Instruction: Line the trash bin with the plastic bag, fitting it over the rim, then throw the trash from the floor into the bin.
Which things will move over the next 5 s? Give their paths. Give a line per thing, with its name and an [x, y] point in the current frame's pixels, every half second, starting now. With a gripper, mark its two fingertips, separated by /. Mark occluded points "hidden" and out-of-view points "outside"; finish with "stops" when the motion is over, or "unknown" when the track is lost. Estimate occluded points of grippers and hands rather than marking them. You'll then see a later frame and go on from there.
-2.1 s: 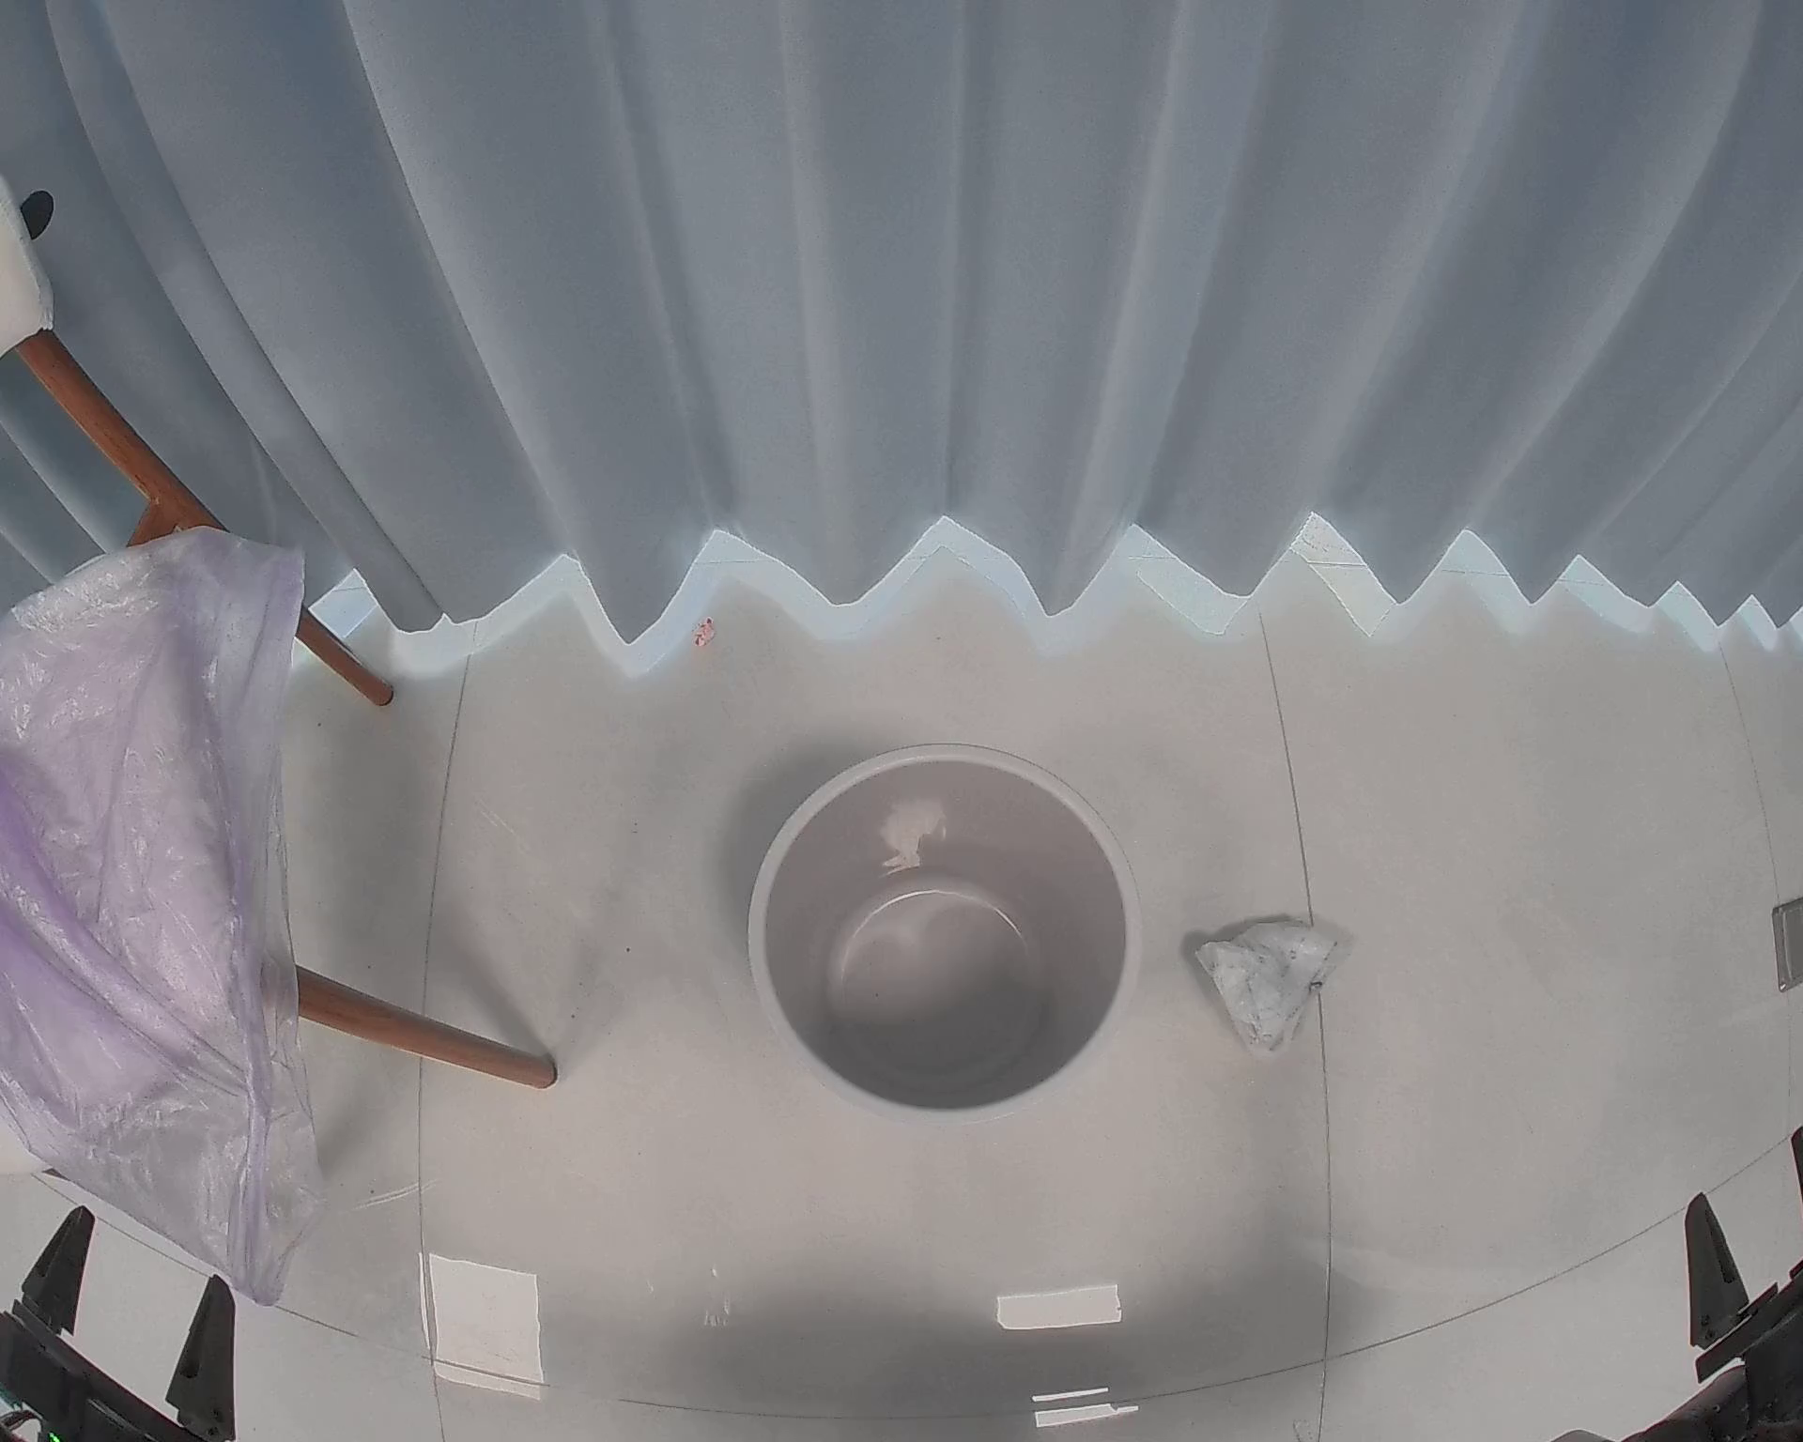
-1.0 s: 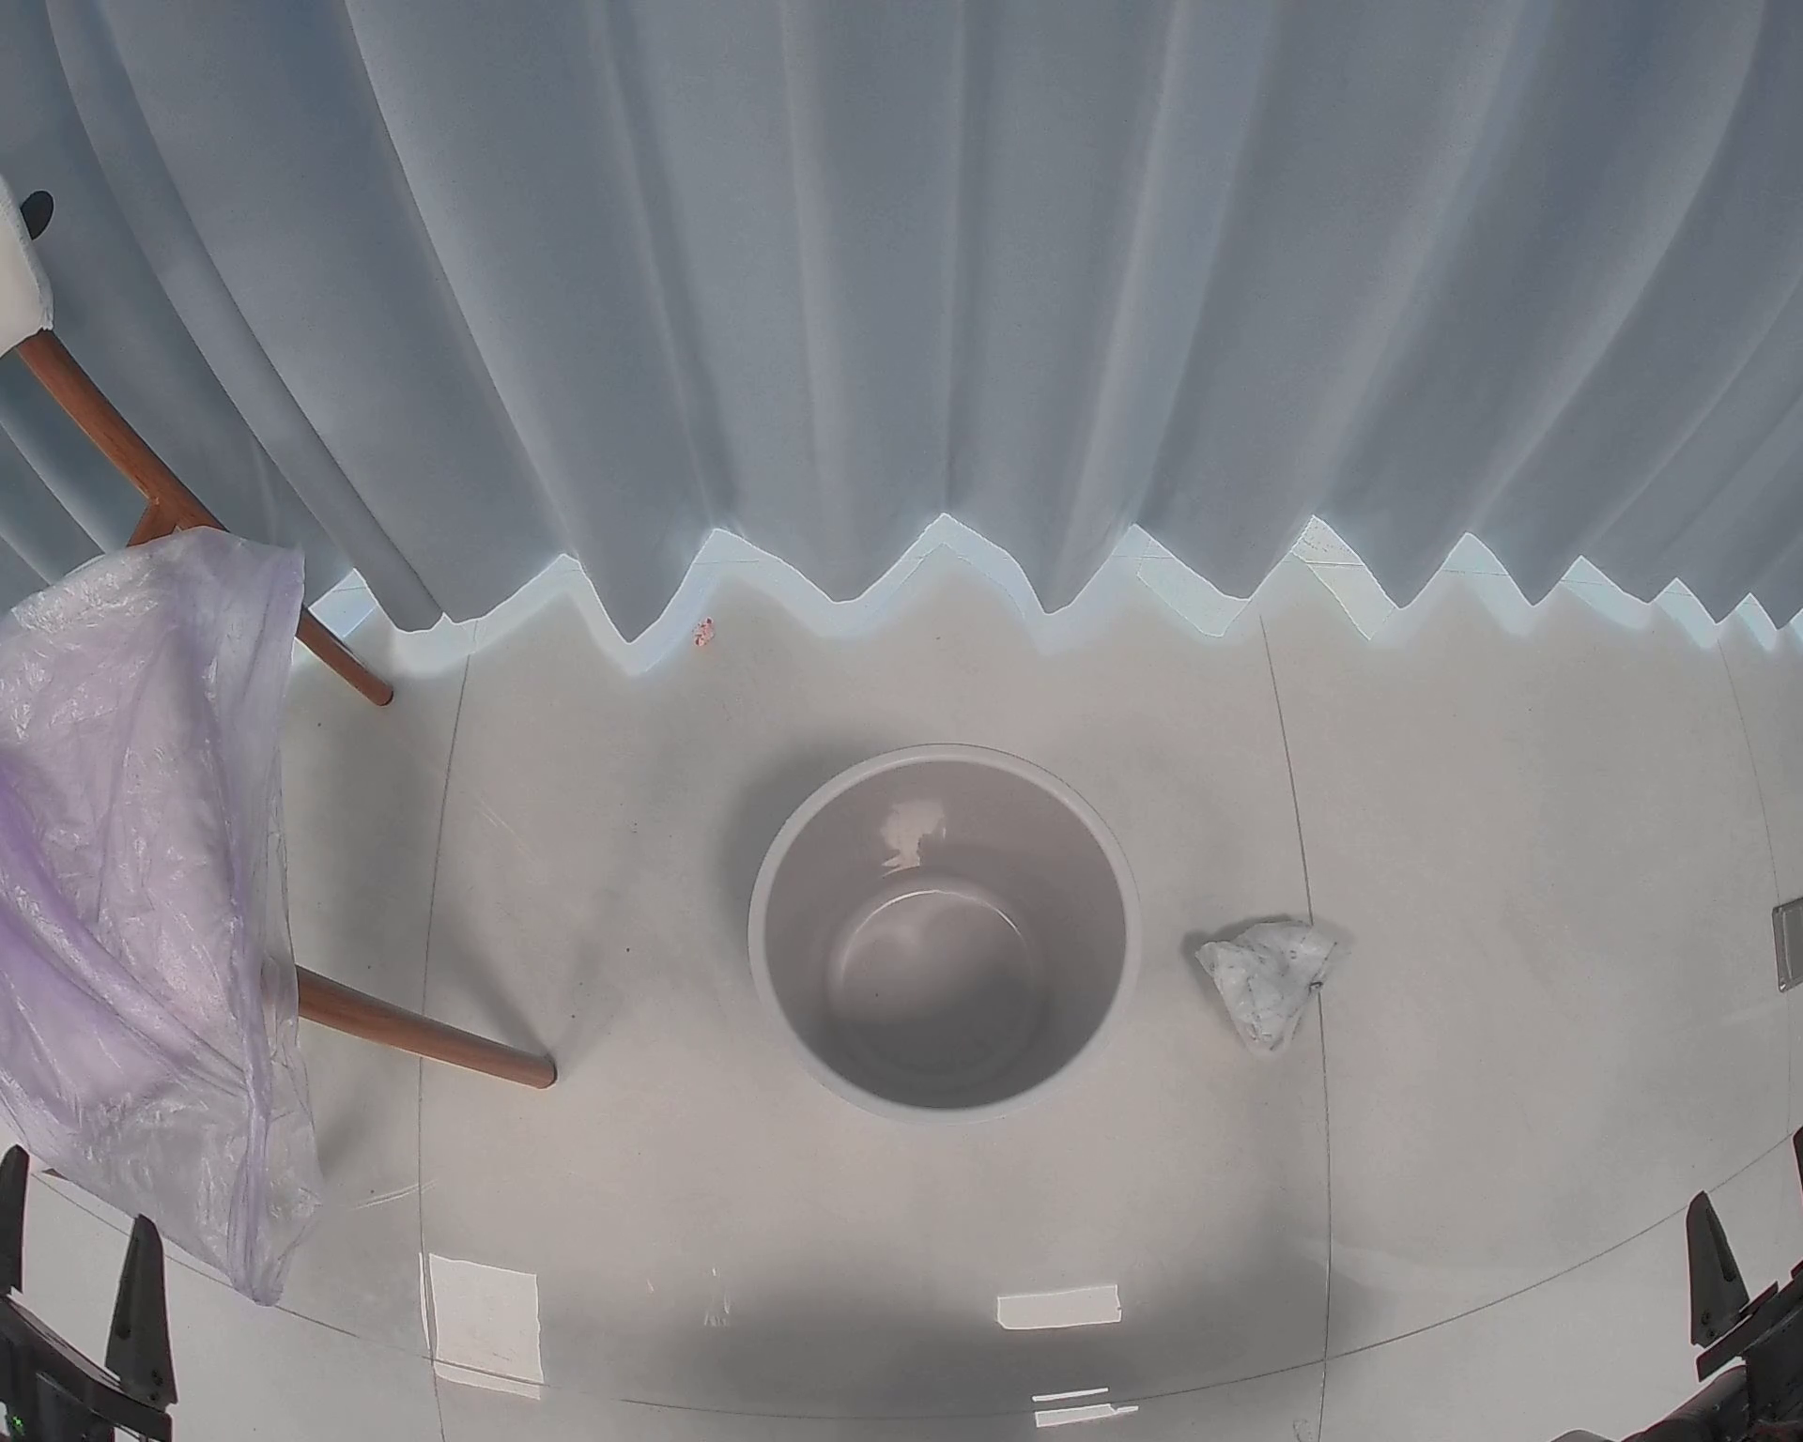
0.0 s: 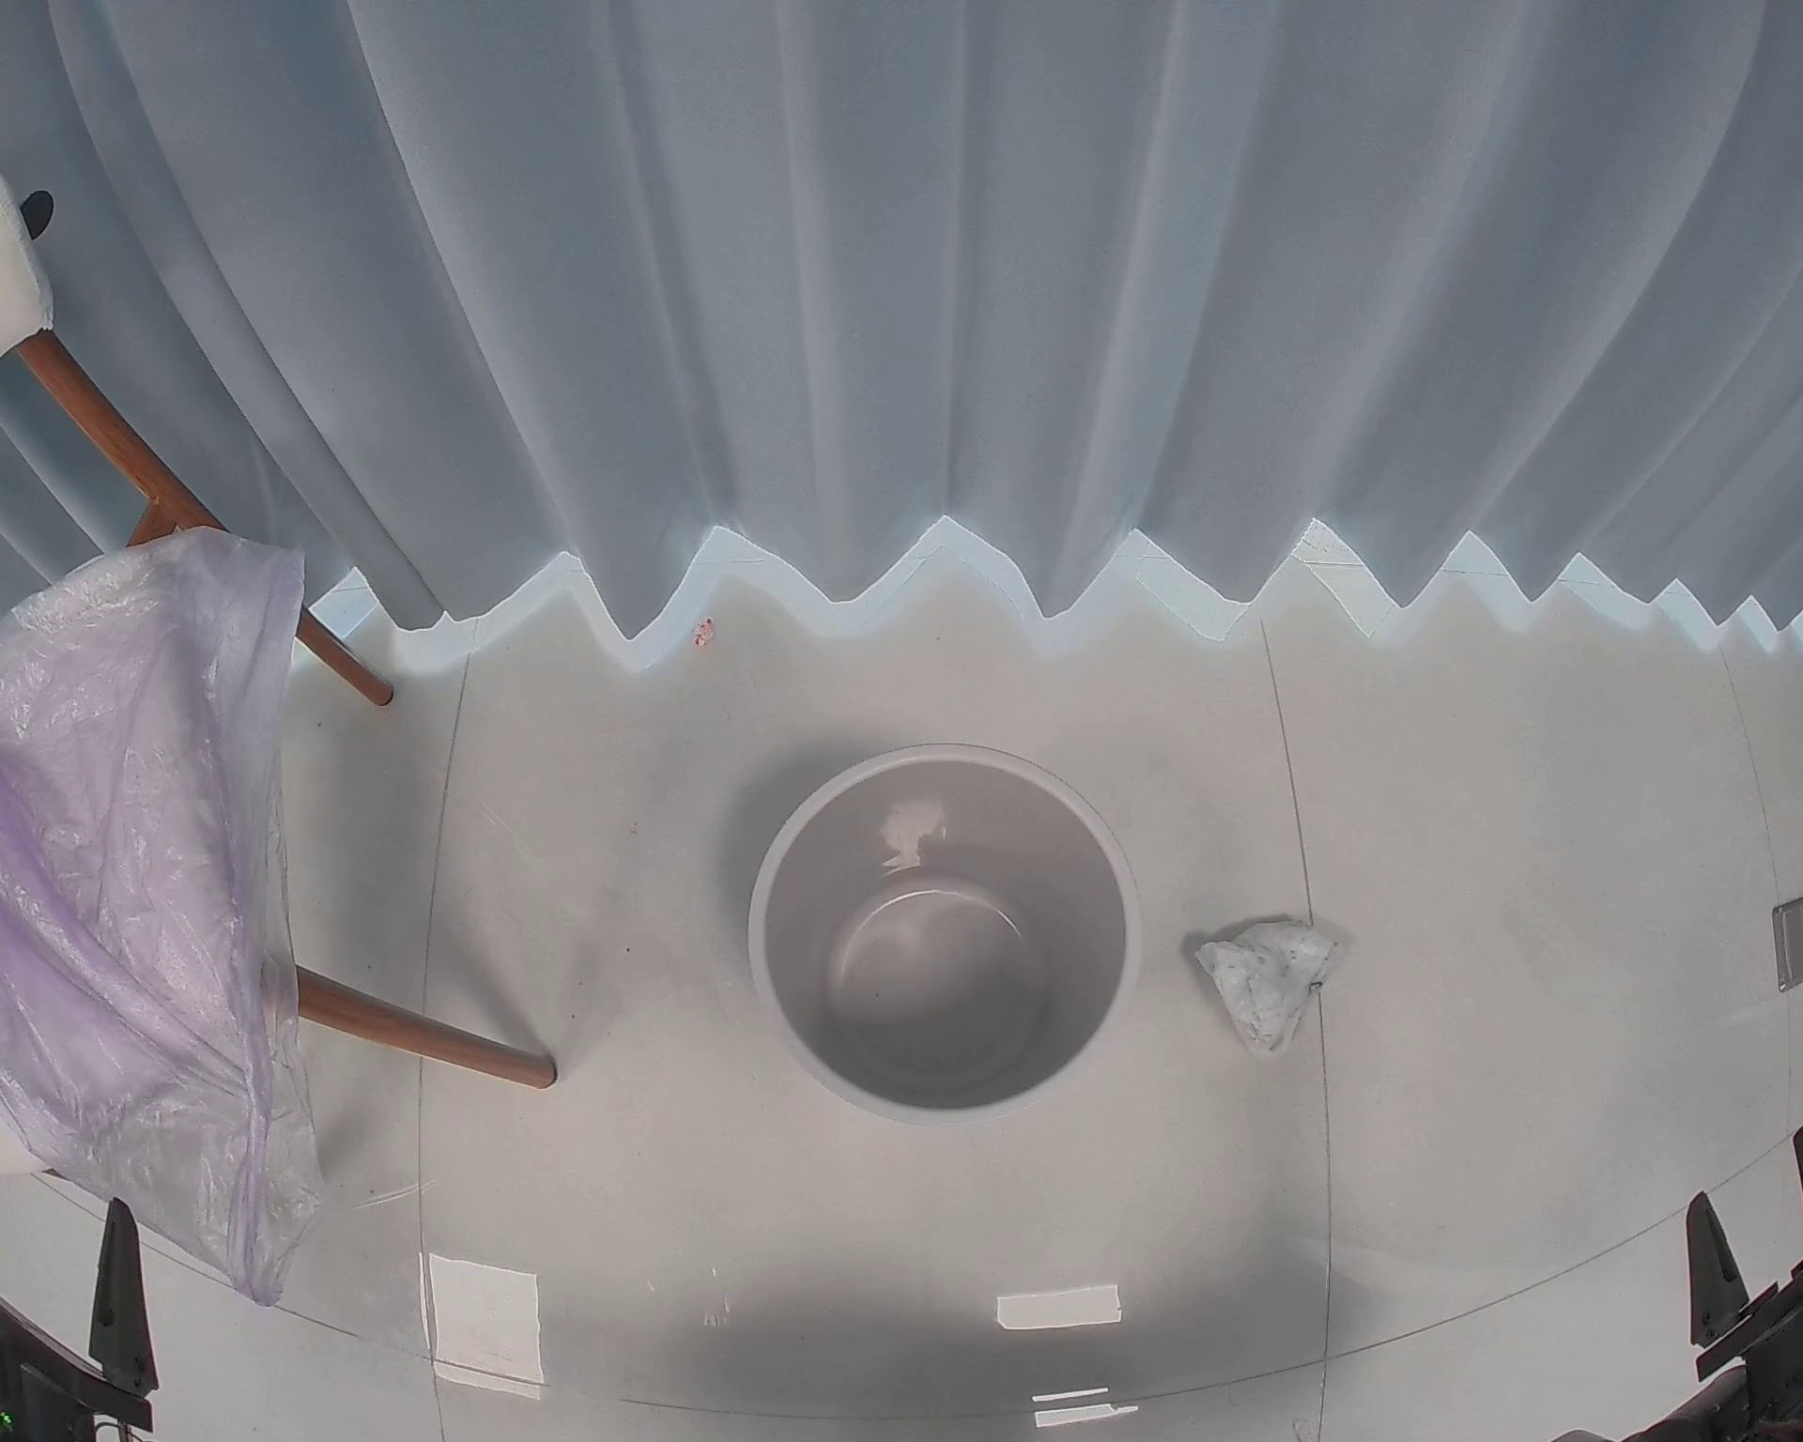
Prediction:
purple plastic bag: [147, 896] [147, 896] [147, 896] [147, 896] [147, 896] [147, 896] [147, 896] [147, 897] [147, 897] [151, 891] [202, 881]
robot's left gripper: outside/[118, 1206] outside/[111, 1229] outside/[80, 1071] [109, 802]/[258, 939] [160, 724]/[314, 841] [200, 674]/[349, 778] [203, 707]/[346, 810] [160, 724]/[299, 817] [217, 783]/[225, 788] [189, 770]/[197, 774] [239, 735]/[245, 736]

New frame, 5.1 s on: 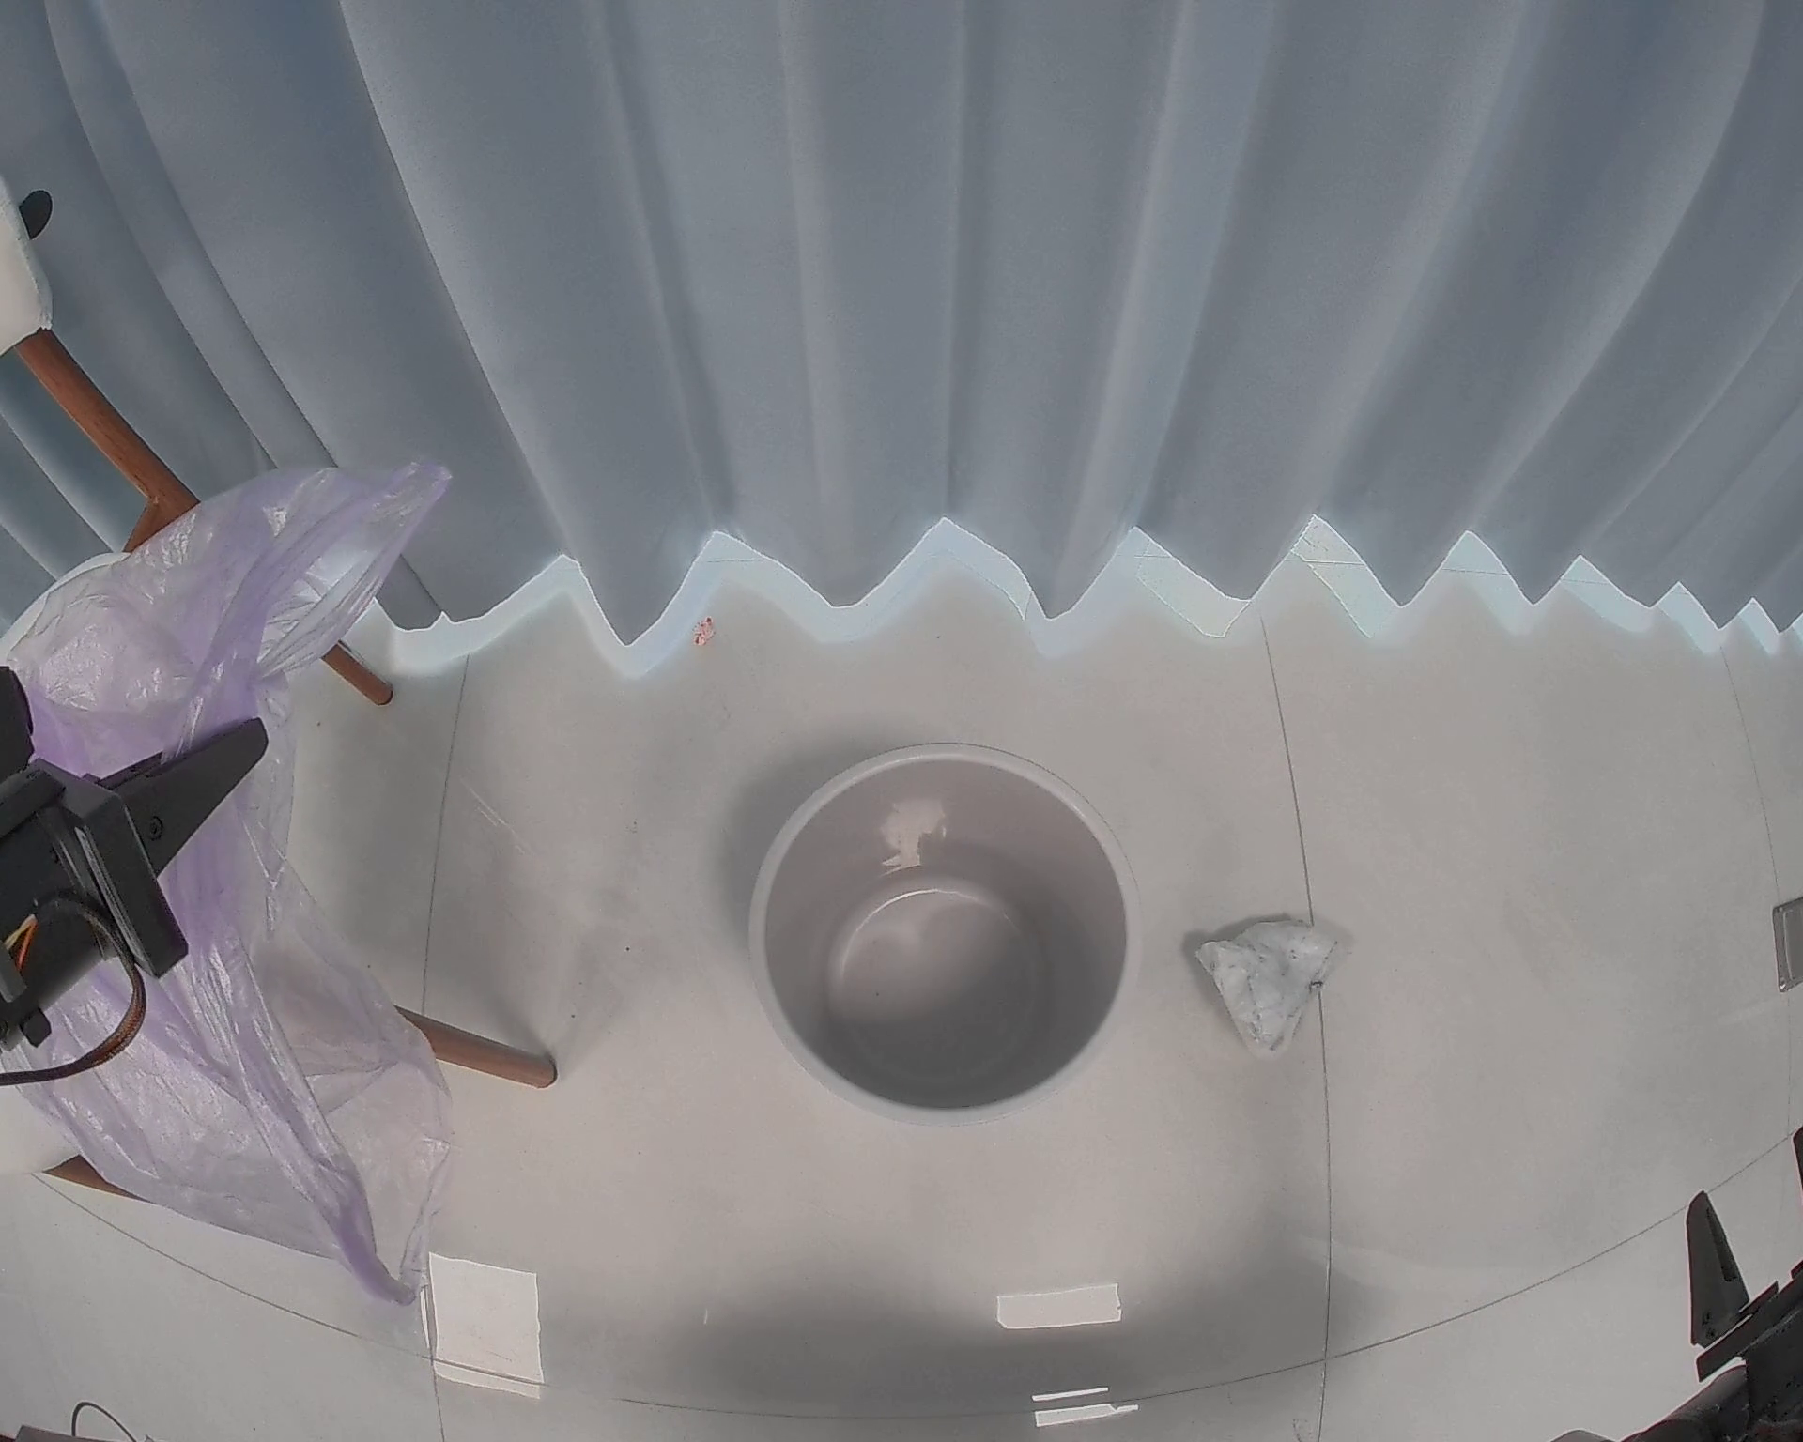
purple plastic bag: [214, 879] [347, 850] [628, 834] [722, 842] [816, 851] [910, 859] [955, 902] [955, 935] [927, 955] [919, 961] [899, 938]
robot's left gripper: [252, 732]/[258, 733] [409, 684]/[413, 683] [779, 628]/[788, 627] [882, 645]/[893, 645] [796, 720]/[805, 720] [895, 872]/[906, 876] [1003, 894]/[1015, 899] [979, 887]/[990, 891] [888, 888]/[896, 891] [879, 767]/[886, 769] [825, 734]/[832, 736]

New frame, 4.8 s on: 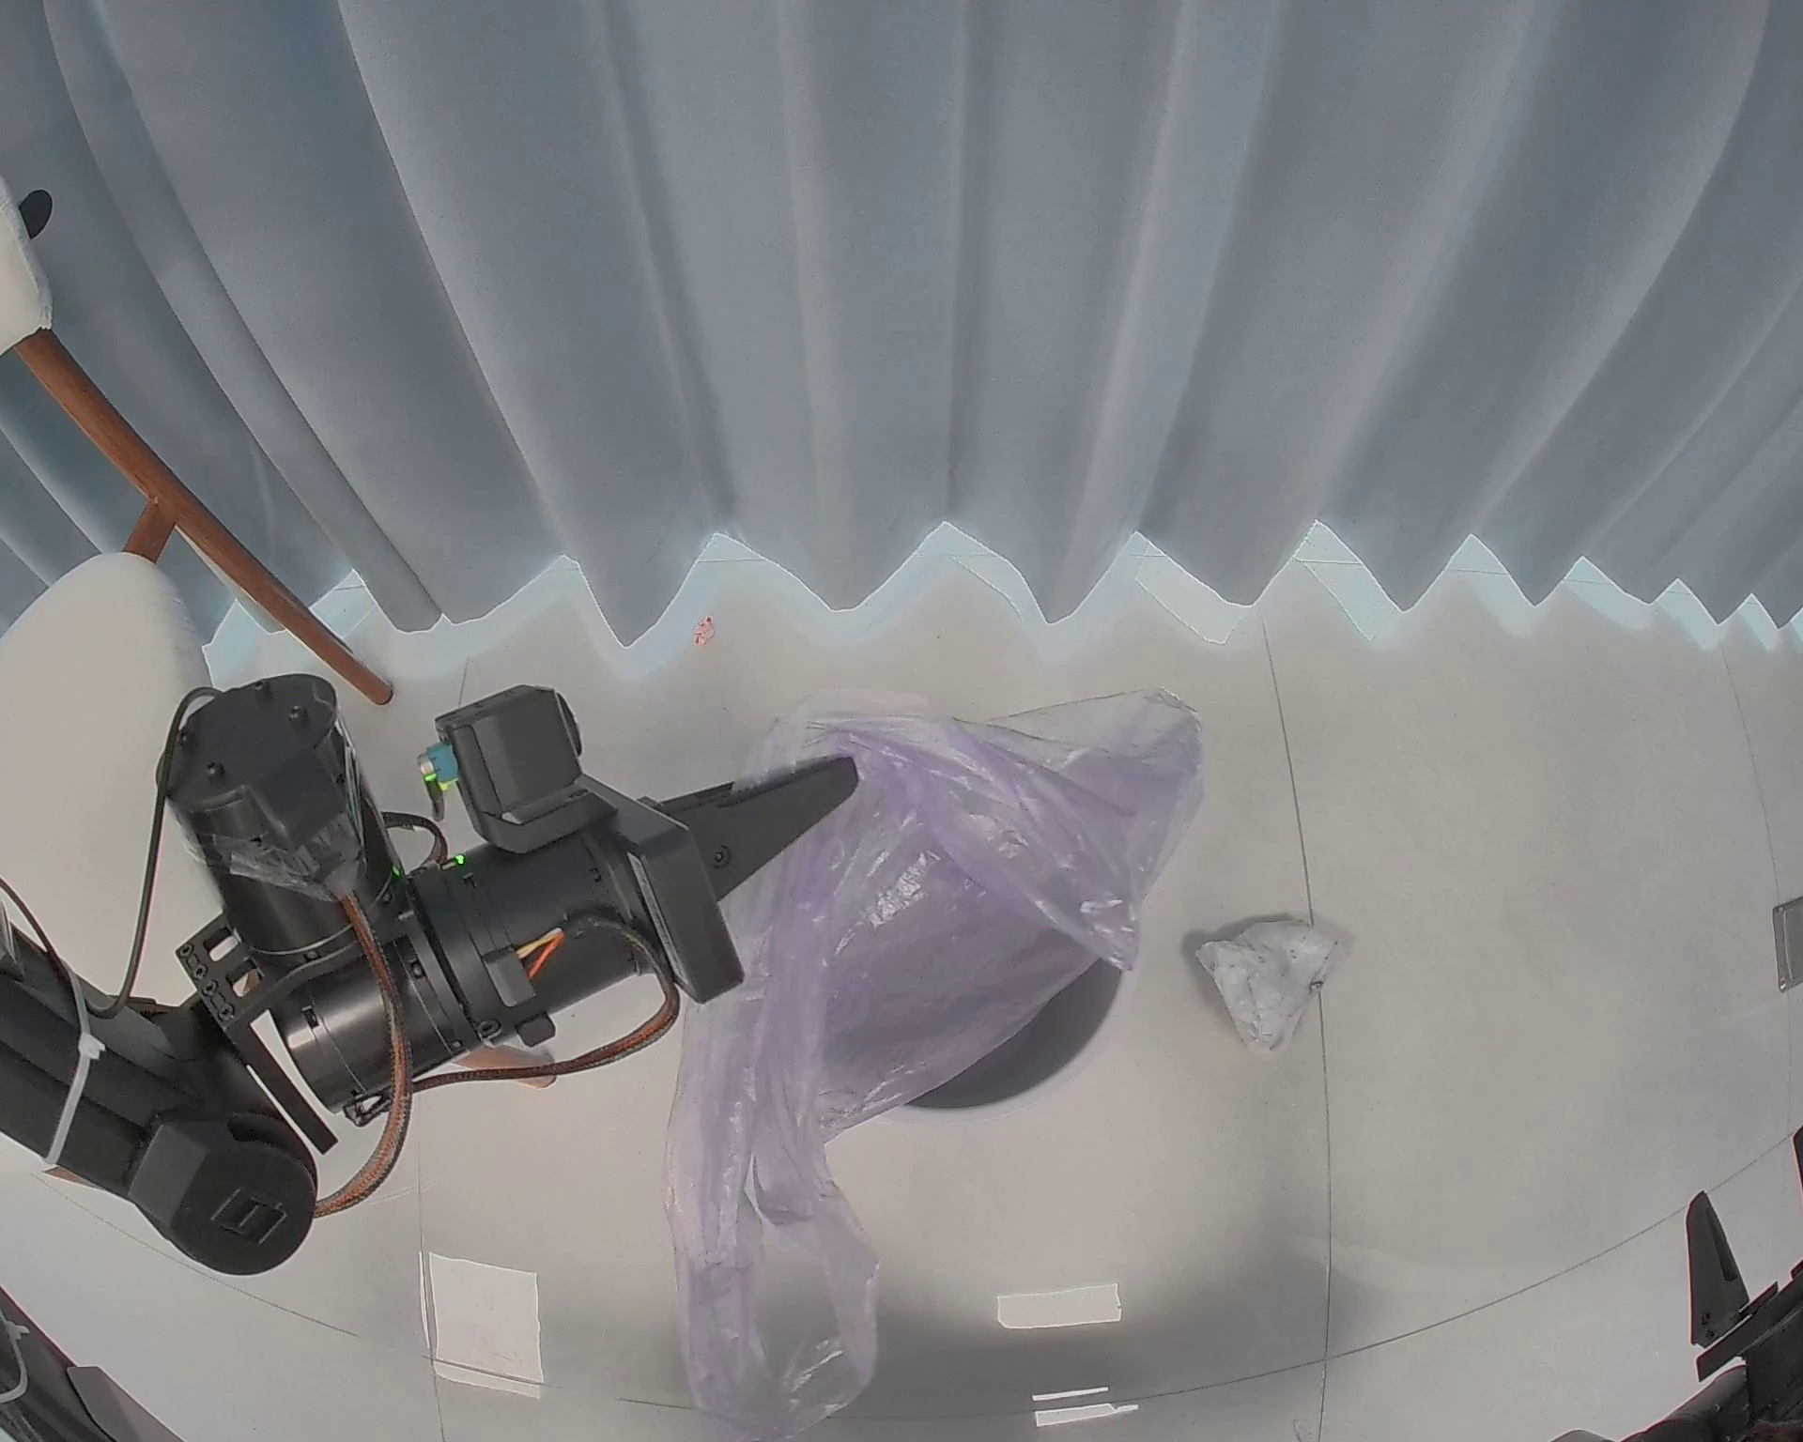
purple plastic bag: [907, 958] [891, 920] [897, 932] [903, 942] [908, 949] [912, 954] [910, 952] [908, 950] [903, 946] stops
robot's left gripper: [839, 768]/[845, 770] [818, 710]/[825, 713] [813, 714]/[820, 717] [819, 753]/[827, 757] [833, 770]/[841, 775] [842, 756]/[849, 760] [846, 741]/[854, 745] [844, 739]/[851, 743] [828, 733]/[835, 738] [809, 726]/[816, 730] [805, 723]/[813, 727]
robot's right gripper: [1702, 1201]/[1798, 1142] [1702, 1202]/[1798, 1143] [1690, 1214]/[1793, 1141] [1690, 1214]/[1792, 1141] [1751, 1153]/outside [1731, 1177]/outside [1772, 1129]/[1794, 1073] [1637, 1023]/[1671, 1054] [1441, 1039]/[1506, 1066] [1368, 889]/[1443, 917] [1301, 794]/[1389, 820]

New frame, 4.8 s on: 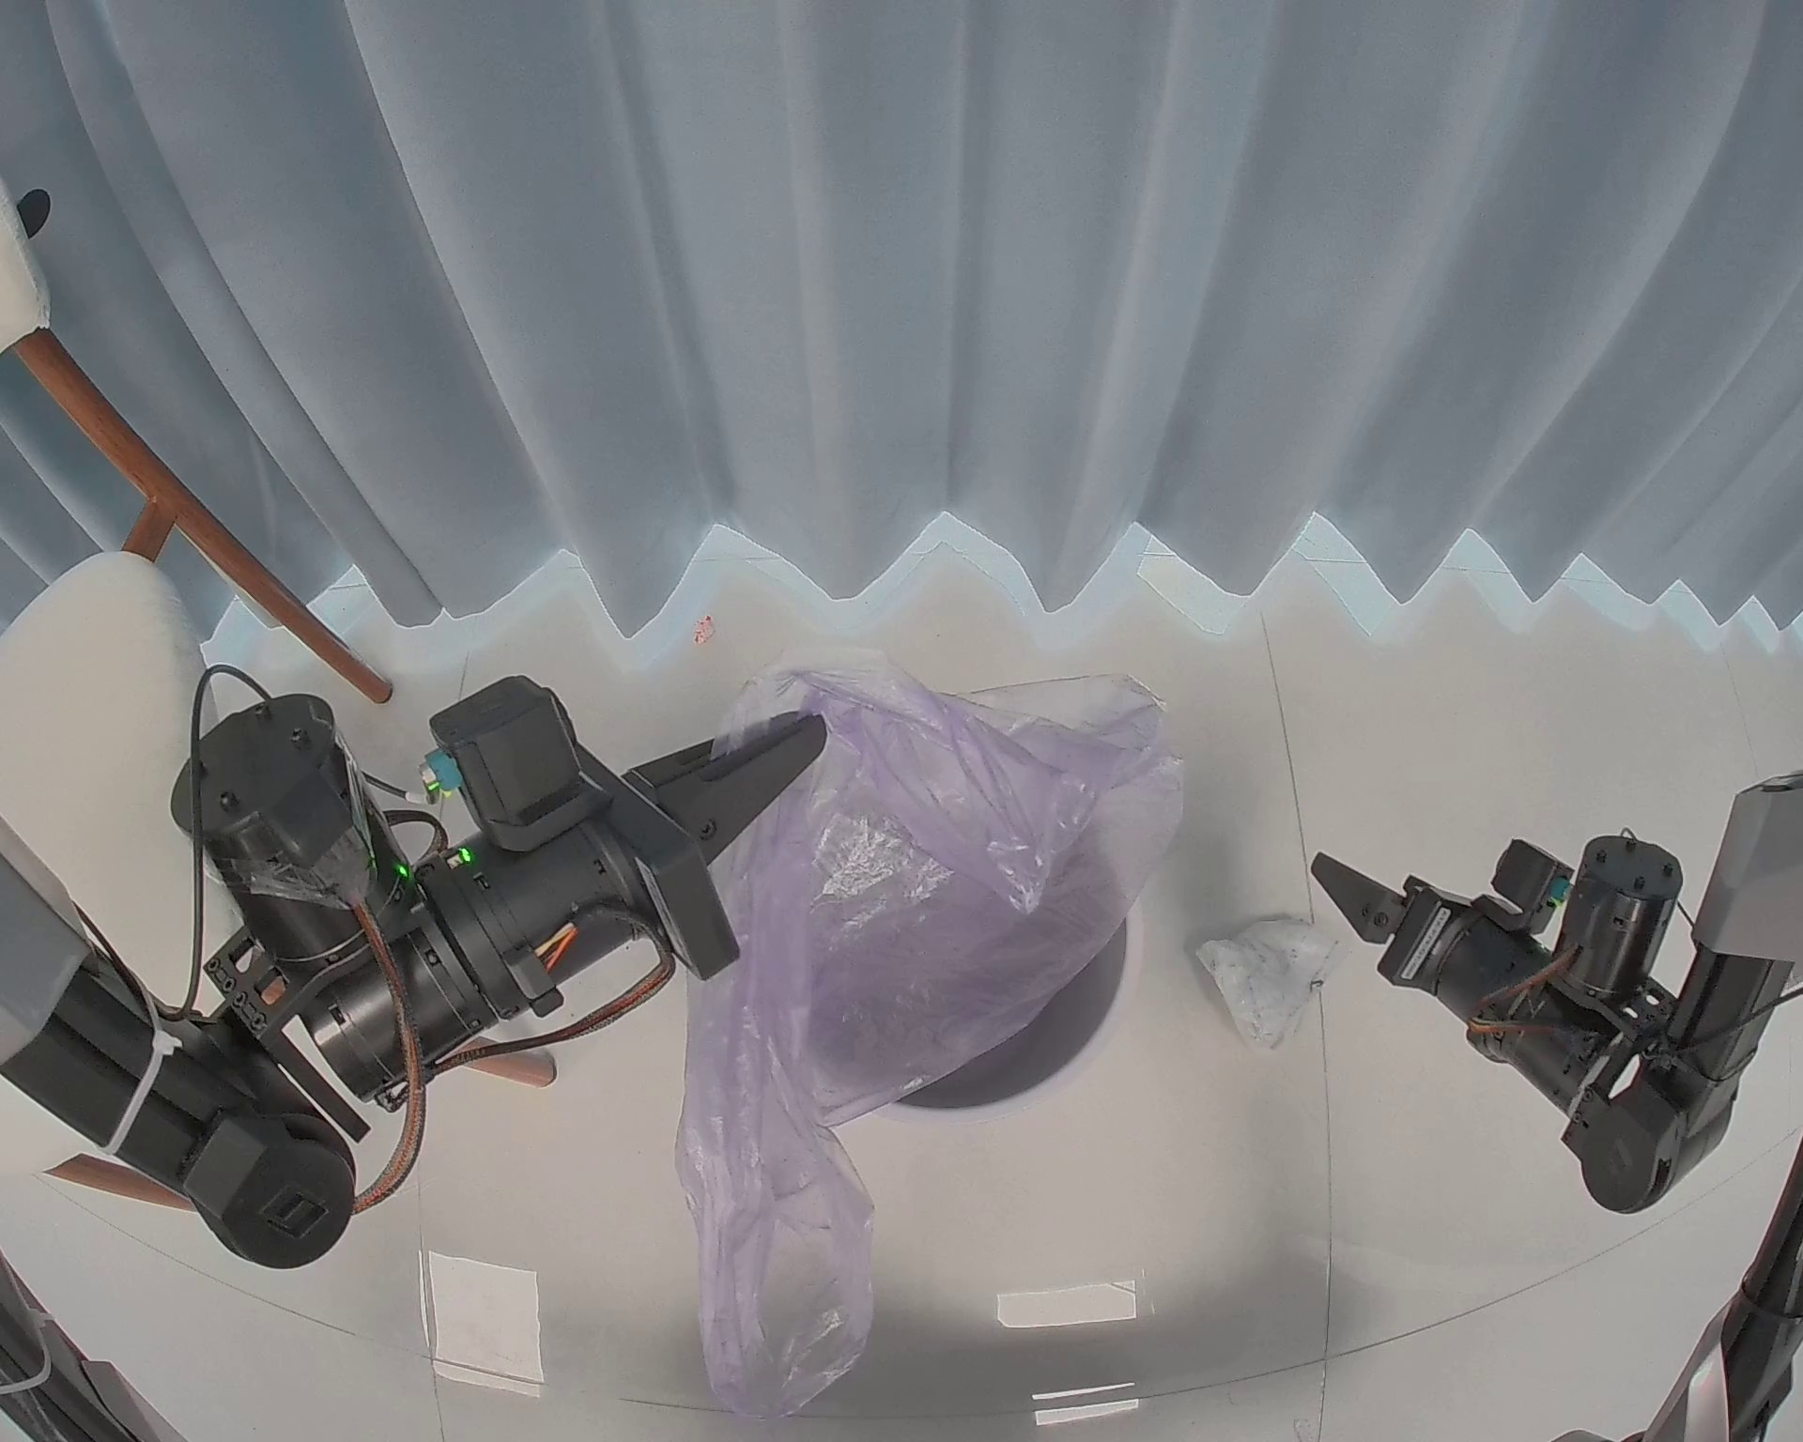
purple plastic bag: [896, 941] [887, 935] [872, 932] [846, 930] [828, 928] [843, 919] [858, 900] [868, 896] [885, 873] [949, 806] [966, 864]
robot's left gripper: [806, 725]/[813, 728] [798, 716]/[806, 720] [790, 711]/[797, 714] [798, 706]/[805, 710] [807, 707]/[815, 710] [822, 647]/[828, 647] [879, 637]/[885, 636] [905, 630]/[912, 629] [917, 632]/[925, 630] [917, 641]/[924, 640] [927, 738]/[934, 738]
robot's right gripper: [1322, 866]/[1409, 891] [1247, 687]/[1336, 717] [1019, 754]/[1026, 754] [840, 969]/[847, 967] [1075, 764]/[1081, 765] [1131, 993]/[1138, 992] [858, 1201]/[866, 1197] [621, 1286]/[627, 1282] [574, 1141]/[582, 1138] [766, 896]/[774, 895] [1016, 920]/[1023, 920]

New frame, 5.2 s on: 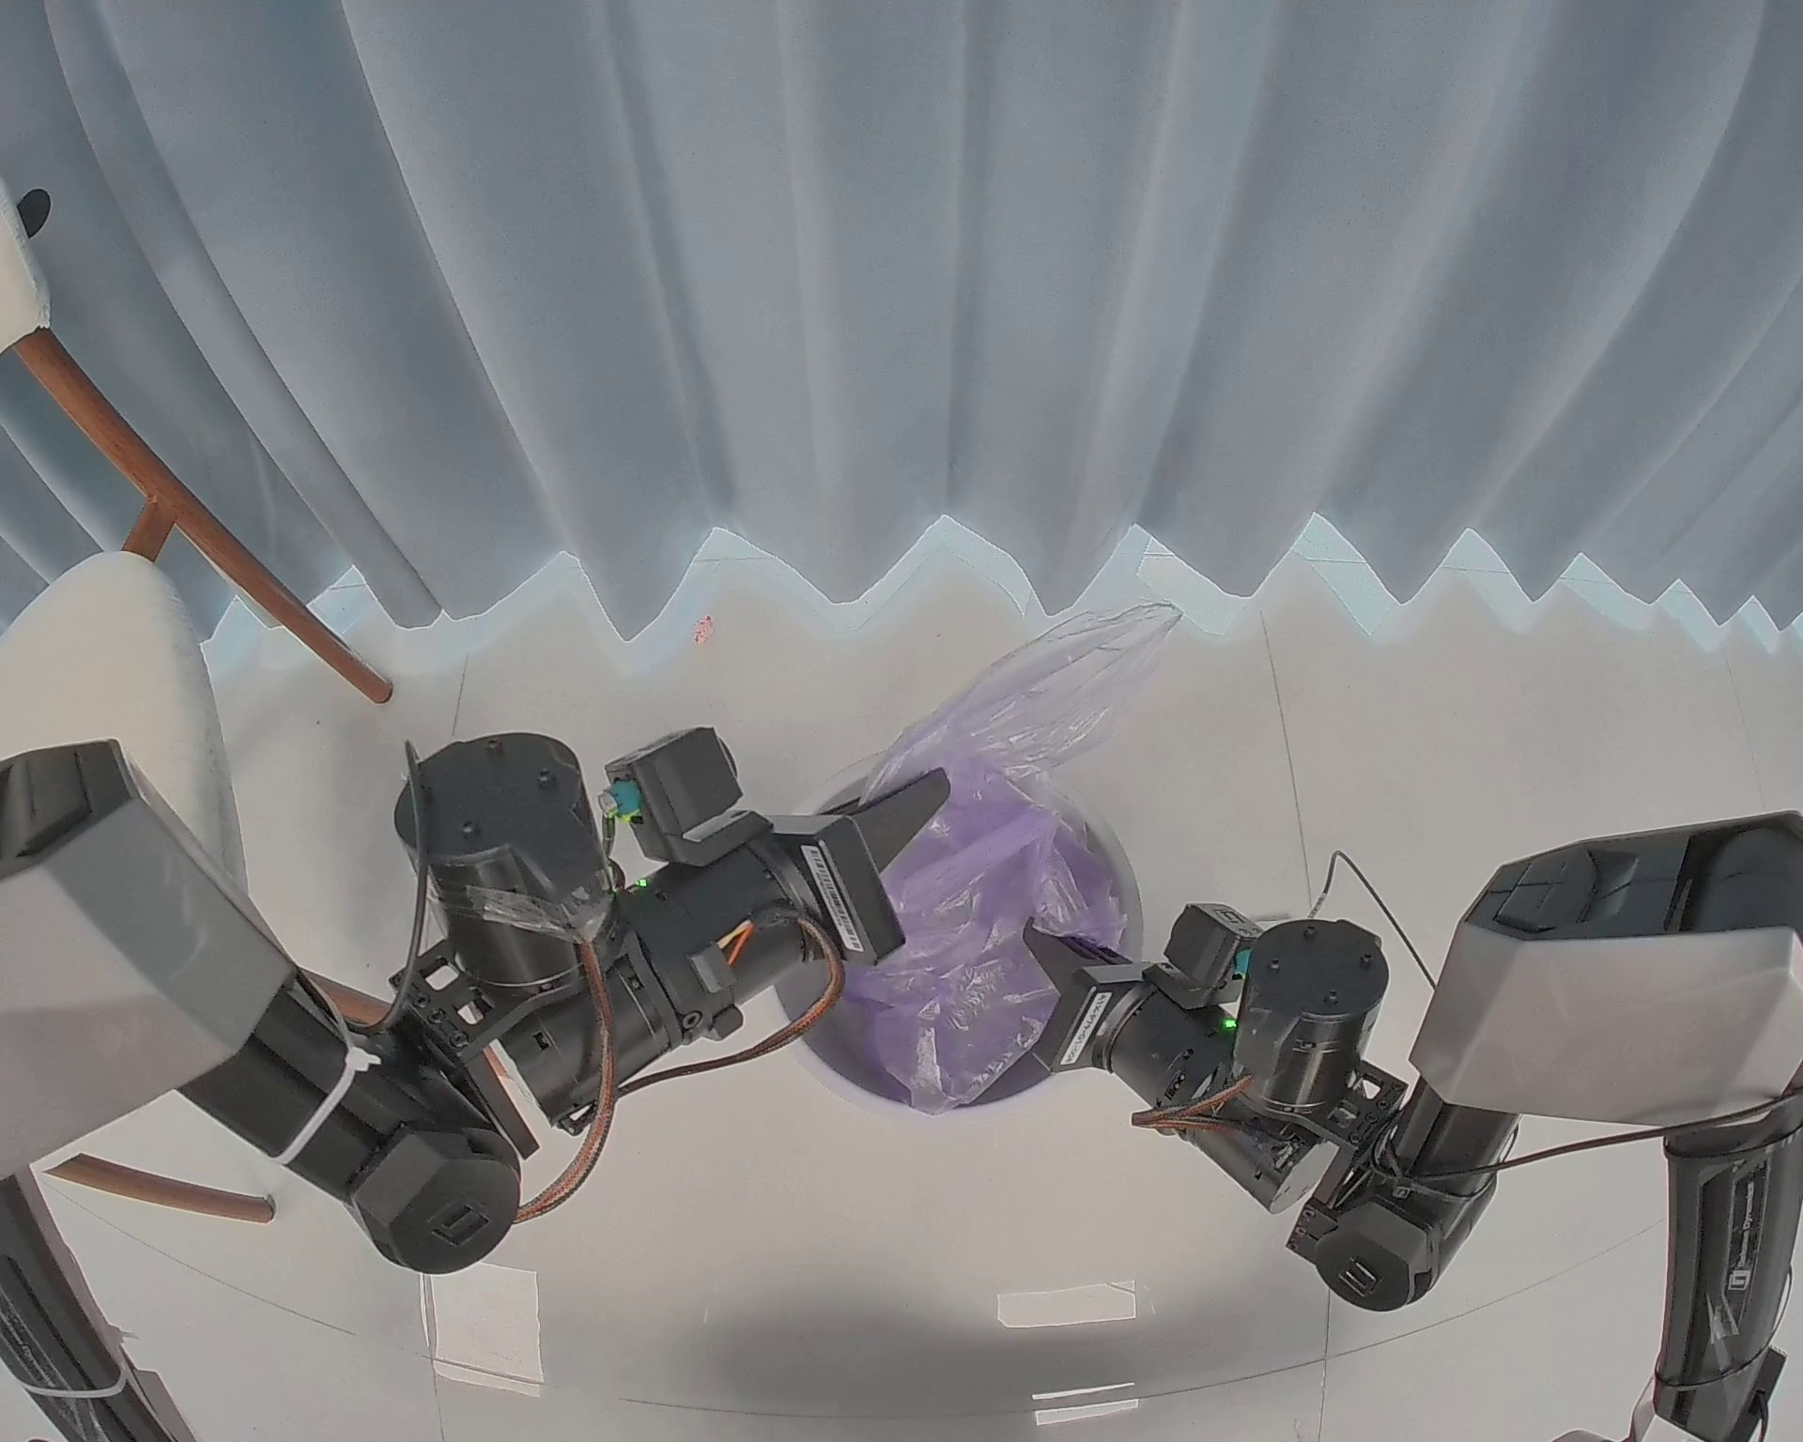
purple plastic bag: [972, 887] [973, 897] [975, 907] [975, 910] [978, 910] [980, 910] [984, 909] [992, 907] [1004, 907] stops
robot's left gripper: [932, 783]/[938, 783] [914, 812]/[921, 812] [952, 868]/[960, 869] [964, 881]/[971, 883] [963, 882]/[971, 884] [970, 877]/[977, 880] [979, 884]/[986, 887] [949, 876]/[1022, 902] [838, 897]/[996, 937] [716, 819]/[866, 844] [697, 776]/[847, 795]
robot's right gripper: [1037, 932]/[1044, 932] [1025, 1024]/[1033, 1022] [1144, 944]/[1239, 968] [1139, 761]/[1241, 850] [1111, 791]/[1216, 873] [1087, 797]/[1192, 876] [1109, 829]/[1129, 846] [1137, 838]/[1142, 843] [1202, 797]/[1207, 802] [1213, 803]/[1218, 808] [1239, 744]/[1243, 750]

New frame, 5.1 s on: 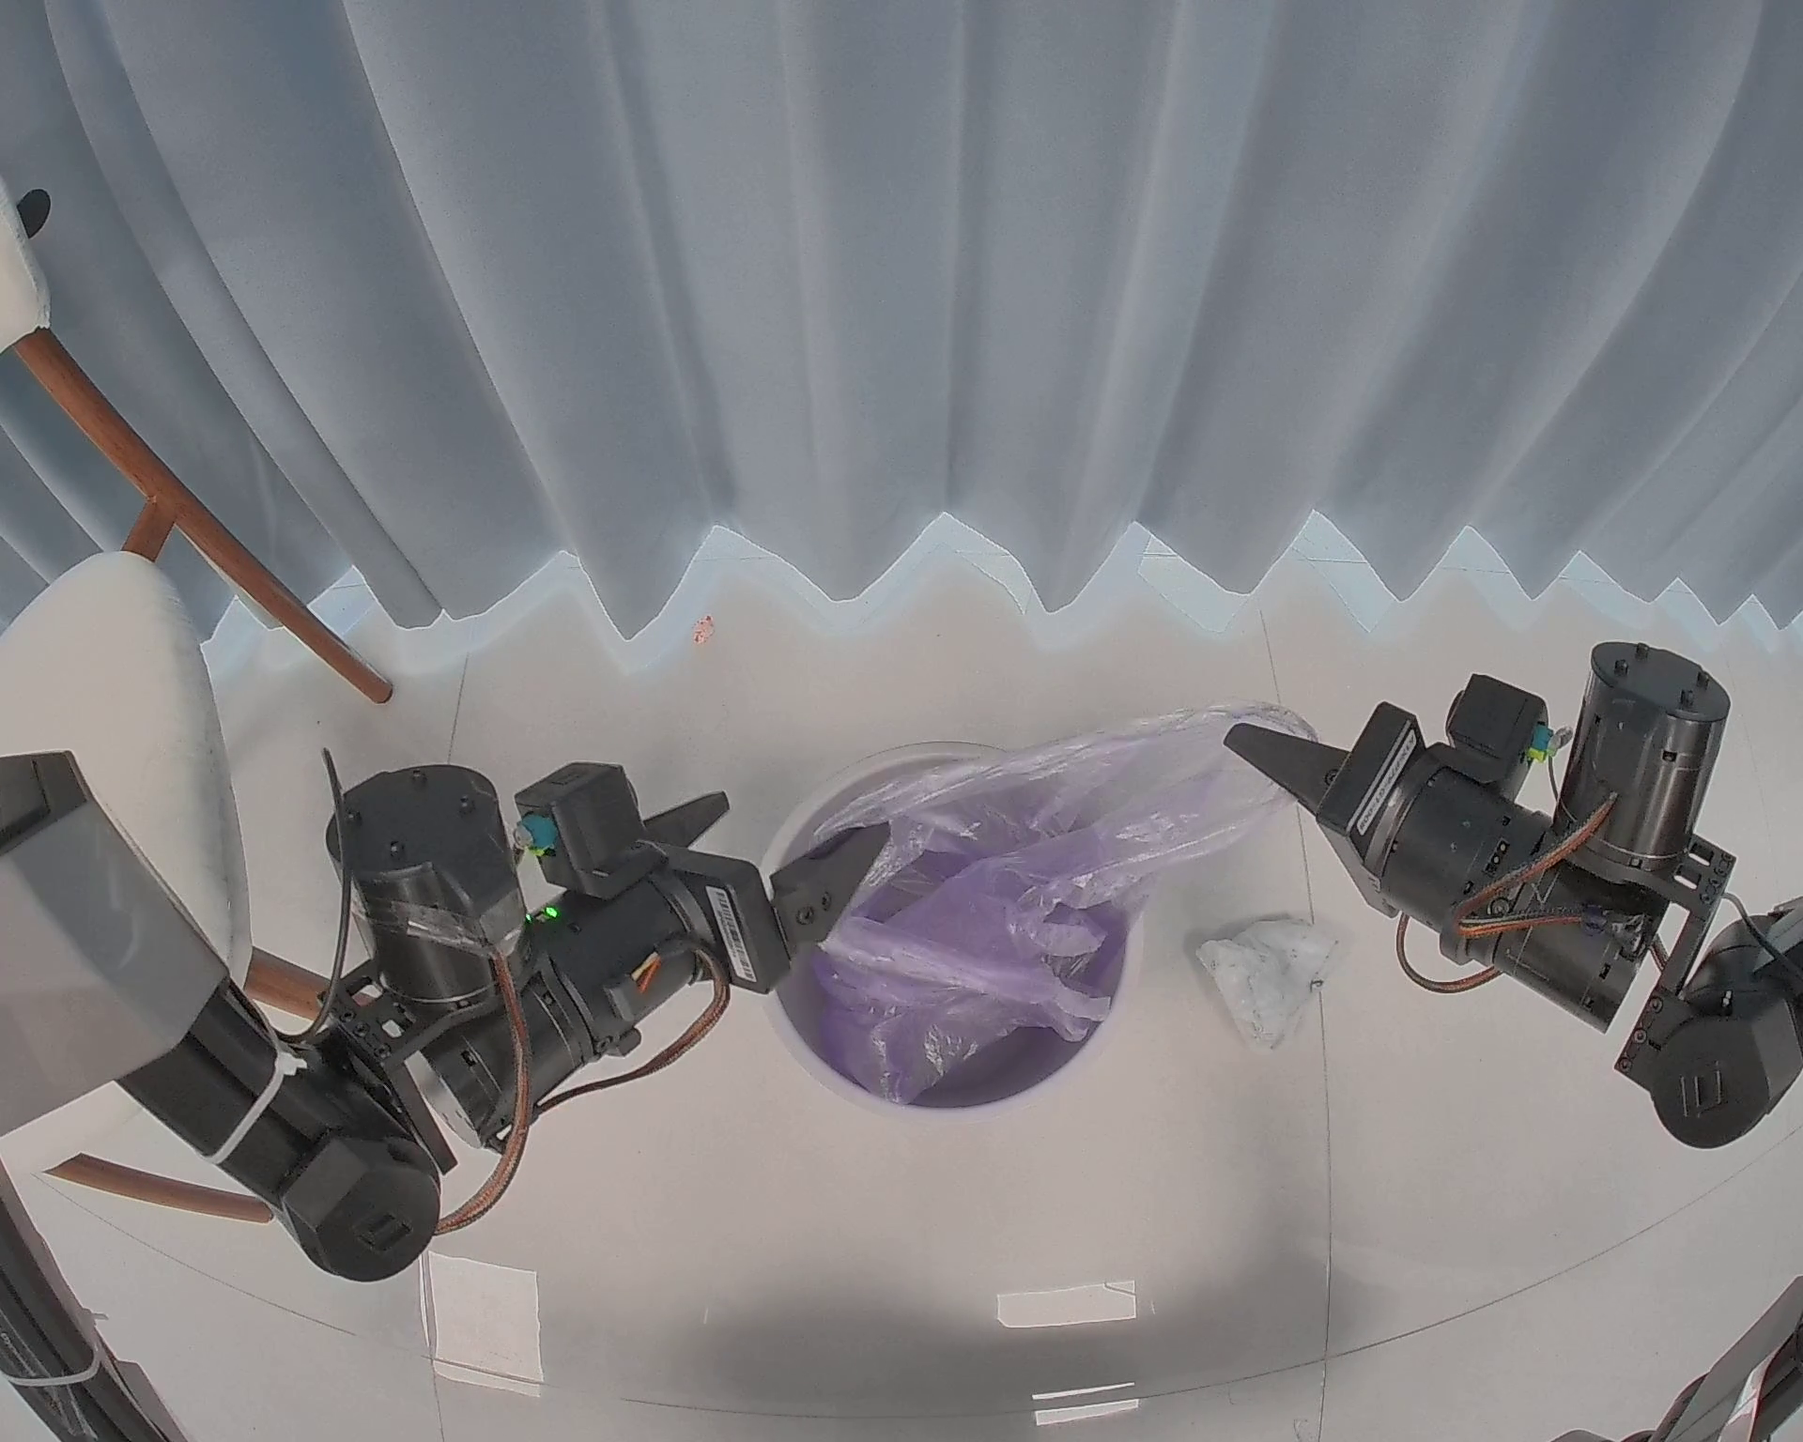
purple plastic bag: [1003, 893] [1001, 897] [1000, 898] [1000, 898] [999, 898] [995, 898] [997, 898] [1005, 910] [1011, 956] [997, 1000] [983, 1030]
robot's left gripper: [724, 801]/[876, 819] [789, 948]/[950, 968] [852, 976]/[1007, 949] [843, 976]/[987, 943] [843, 948]/[981, 905] [900, 968]/[928, 960] [870, 979]/[877, 977] [783, 940]/[790, 937] [749, 1008]/[756, 1005] [701, 1042]/[707, 1040] [724, 1111]/[730, 1109]
robot's right gripper: [1239, 745]/[1243, 751] [1231, 759]/[1235, 763] [1227, 766]/[1231, 770] [1227, 767]/[1231, 772] [1226, 771]/[1231, 776] [1227, 767]/[1232, 772] [1261, 726]/[1265, 731] [1308, 744]/[1310, 751] [1345, 772]/[1347, 780] [1329, 838]/[1332, 845] [1286, 967]/[1289, 971]

